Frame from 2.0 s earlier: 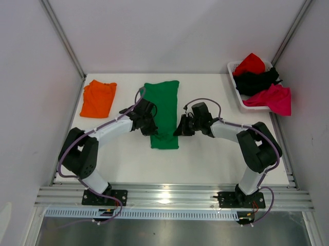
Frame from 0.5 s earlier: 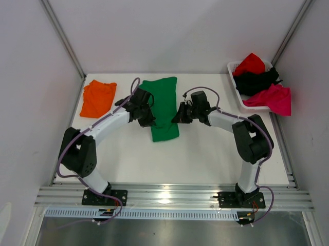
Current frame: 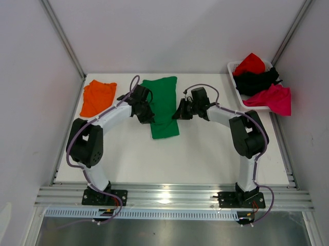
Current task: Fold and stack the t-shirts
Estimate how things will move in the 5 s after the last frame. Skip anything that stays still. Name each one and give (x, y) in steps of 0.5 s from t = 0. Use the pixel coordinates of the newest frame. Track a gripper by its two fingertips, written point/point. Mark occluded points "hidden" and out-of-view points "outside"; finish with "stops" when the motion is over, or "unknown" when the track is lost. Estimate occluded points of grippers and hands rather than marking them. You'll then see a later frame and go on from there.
robot's left gripper: (153, 122)/(153, 122) (154, 125)/(154, 125) (153, 126)/(156, 125) (150, 127)/(157, 124) (149, 125)/(157, 121) (149, 117)/(156, 114) (150, 122)/(158, 120) (156, 133)/(164, 131) (157, 135)/(165, 134) (156, 136)/(164, 134) (131, 110)/(141, 107)
robot's right gripper: (174, 118)/(174, 118) (174, 120)/(174, 120) (174, 119)/(175, 120) (175, 119)/(178, 119) (175, 119)/(179, 119) (175, 118)/(178, 118) (174, 118)/(177, 118) (172, 109)/(176, 110) (172, 107)/(175, 108) (172, 103)/(176, 103) (166, 113)/(170, 113)

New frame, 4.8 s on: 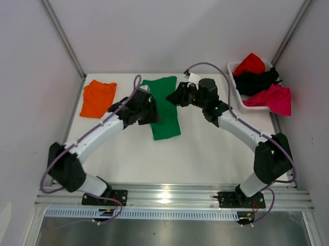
green t-shirt: (161, 105) (161, 105) (161, 105) (161, 107) (162, 113) (162, 118) (162, 118) (162, 118) (162, 119) (165, 125) (168, 129)
robot's left gripper: (151, 121)/(160, 119) (111, 111)/(121, 106) (114, 116)/(124, 111) (102, 118)/(113, 112) (103, 119)/(114, 112) (104, 118)/(114, 112) (105, 119)/(116, 112) (105, 120)/(115, 113) (103, 121)/(114, 114) (103, 120)/(113, 113) (106, 121)/(117, 114)
robot's right gripper: (167, 98)/(171, 97) (164, 125)/(167, 125) (153, 127)/(156, 127) (155, 134)/(158, 134) (162, 149)/(165, 149) (159, 156)/(162, 156) (162, 127)/(167, 126) (176, 132)/(181, 132) (176, 134)/(180, 135) (177, 148)/(181, 148) (178, 150)/(182, 150)

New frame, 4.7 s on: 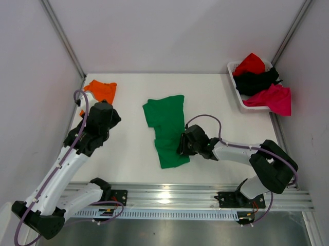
robot's left gripper: (103, 120)/(114, 113) (112, 124)/(123, 118) (114, 128)/(129, 120) (117, 126)/(131, 118) (122, 127)/(136, 119) (123, 126)/(137, 119) (120, 125)/(134, 117) (119, 126)/(133, 118) (118, 126)/(132, 118) (126, 135)/(136, 128) (144, 160)/(154, 155)
robot's right gripper: (177, 151)/(182, 151) (177, 142)/(183, 141) (188, 138)/(205, 140) (190, 137)/(206, 140) (187, 152)/(199, 157) (184, 155)/(194, 161) (180, 153)/(190, 159) (184, 156)/(191, 161) (181, 155)/(188, 160) (184, 160)/(185, 160) (181, 160)/(182, 160)

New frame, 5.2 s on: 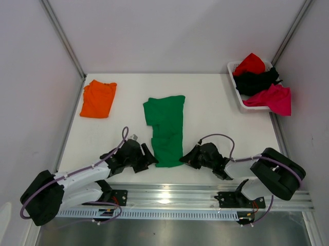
robot's left gripper: (148, 167)/(158, 161) (154, 164)/(163, 158) (166, 161)/(166, 161) (166, 159)/(166, 159) (166, 147)/(166, 147) (168, 148)/(168, 148) (171, 160)/(171, 160) (170, 158)/(170, 158) (161, 155)/(161, 155) stops
robot's right gripper: (180, 160)/(181, 160) (179, 160)/(180, 160) (180, 160)/(181, 160) (182, 159)/(183, 160) (186, 143)/(187, 144) (191, 146)/(191, 147) (193, 154)/(193, 154) (191, 149)/(192, 150) (192, 131)/(192, 131) (188, 145)/(193, 149) (181, 155)/(184, 162)

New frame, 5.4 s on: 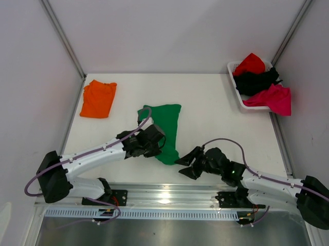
green t-shirt: (161, 132) (160, 136) (158, 141) (158, 141) (158, 141) (158, 141) (158, 141) (158, 140) (162, 137) (167, 132) (173, 128)
robot's left gripper: (158, 151)/(158, 151) (147, 159)/(160, 157) (142, 153)/(156, 150) (125, 141)/(139, 135) (119, 138)/(134, 132) (111, 137)/(126, 130) (111, 138)/(127, 131) (109, 138)/(125, 132) (107, 139)/(122, 132) (104, 140)/(119, 133) (113, 142)/(129, 137)
robot's right gripper: (175, 162)/(179, 170) (185, 154)/(189, 163) (189, 151)/(194, 158) (168, 131)/(174, 135) (156, 126)/(163, 128) (159, 110)/(166, 112) (164, 128)/(172, 130) (166, 129)/(173, 131) (169, 122)/(177, 124) (180, 117)/(187, 119) (180, 118)/(189, 120)

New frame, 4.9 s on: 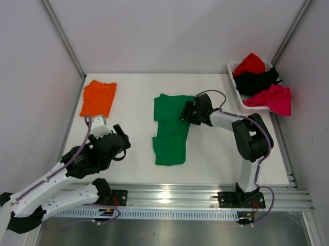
robot's left gripper: (111, 141)/(127, 136) (120, 142)/(136, 137) (124, 140)/(139, 136) (126, 139)/(142, 136) (127, 139)/(143, 136) (126, 138)/(141, 135) (125, 139)/(140, 136) (124, 139)/(140, 136) (134, 155)/(148, 152) (147, 164)/(159, 162) (154, 161)/(165, 159)
robot's right gripper: (180, 118)/(189, 121) (182, 108)/(190, 110) (184, 143)/(192, 146) (181, 155)/(189, 159) (181, 155)/(188, 159) (179, 156)/(186, 160) (173, 153)/(181, 156) (179, 156)/(179, 156) stops

